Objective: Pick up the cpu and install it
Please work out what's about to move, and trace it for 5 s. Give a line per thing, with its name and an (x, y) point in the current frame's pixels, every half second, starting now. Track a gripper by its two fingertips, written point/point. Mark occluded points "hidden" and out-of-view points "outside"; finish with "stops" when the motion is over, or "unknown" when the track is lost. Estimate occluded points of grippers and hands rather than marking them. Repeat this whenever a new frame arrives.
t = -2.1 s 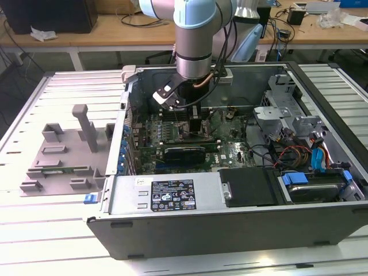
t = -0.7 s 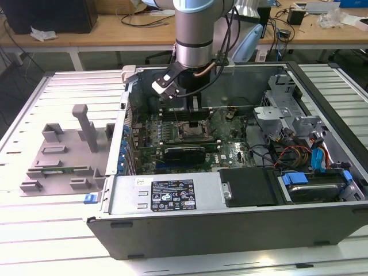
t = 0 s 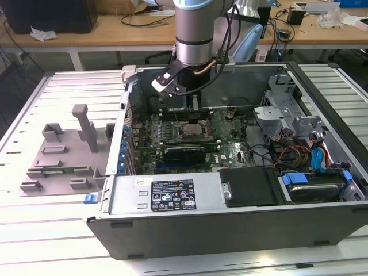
gripper: (193, 123)/(193, 123) (193, 124)/(193, 124) (193, 128)/(193, 128) (193, 130)/(193, 130) (193, 131)/(193, 130) (193, 128)/(193, 128) (193, 122)/(193, 122) (194, 113)/(194, 113) stops

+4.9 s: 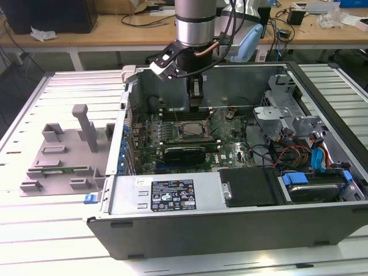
gripper: (194, 112)/(194, 112) (194, 112)/(194, 112) (194, 109)/(194, 109) (196, 109)/(196, 109) (206, 109)/(206, 109) (214, 109)/(214, 109) (225, 109)/(225, 109) (231, 111)/(231, 111) (233, 114)/(233, 114) (232, 117)/(232, 117) (229, 118)/(229, 118)

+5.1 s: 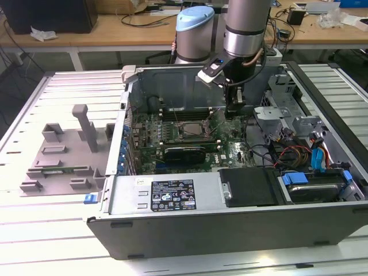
metal CPU socket retention frame: (214, 121) (214, 121) (212, 121) (210, 120) (207, 119) (205, 119) (203, 119) (200, 122) (193, 129) stops
gripper: (229, 118)/(229, 118) (228, 118)/(228, 118) (224, 118)/(224, 118) (220, 118)/(220, 118) (215, 118)/(215, 118) (212, 118)/(212, 118) (211, 118)/(211, 118) (211, 118)/(211, 118) (210, 119)/(210, 118) (206, 119)/(206, 119) (202, 122)/(202, 122)

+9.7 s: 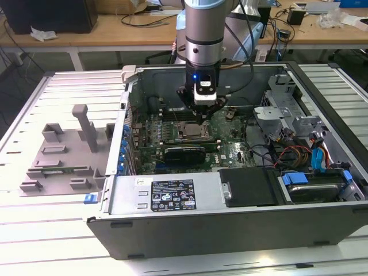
gripper: (200, 123)/(200, 123) (201, 124)/(200, 123) (201, 124)/(200, 123) (201, 124)/(201, 124) (201, 124)/(201, 124) (201, 124)/(201, 124) (200, 125)/(199, 125) (195, 126)/(195, 126) (191, 127)/(191, 127) (190, 128)/(190, 128) (188, 128)/(188, 128)

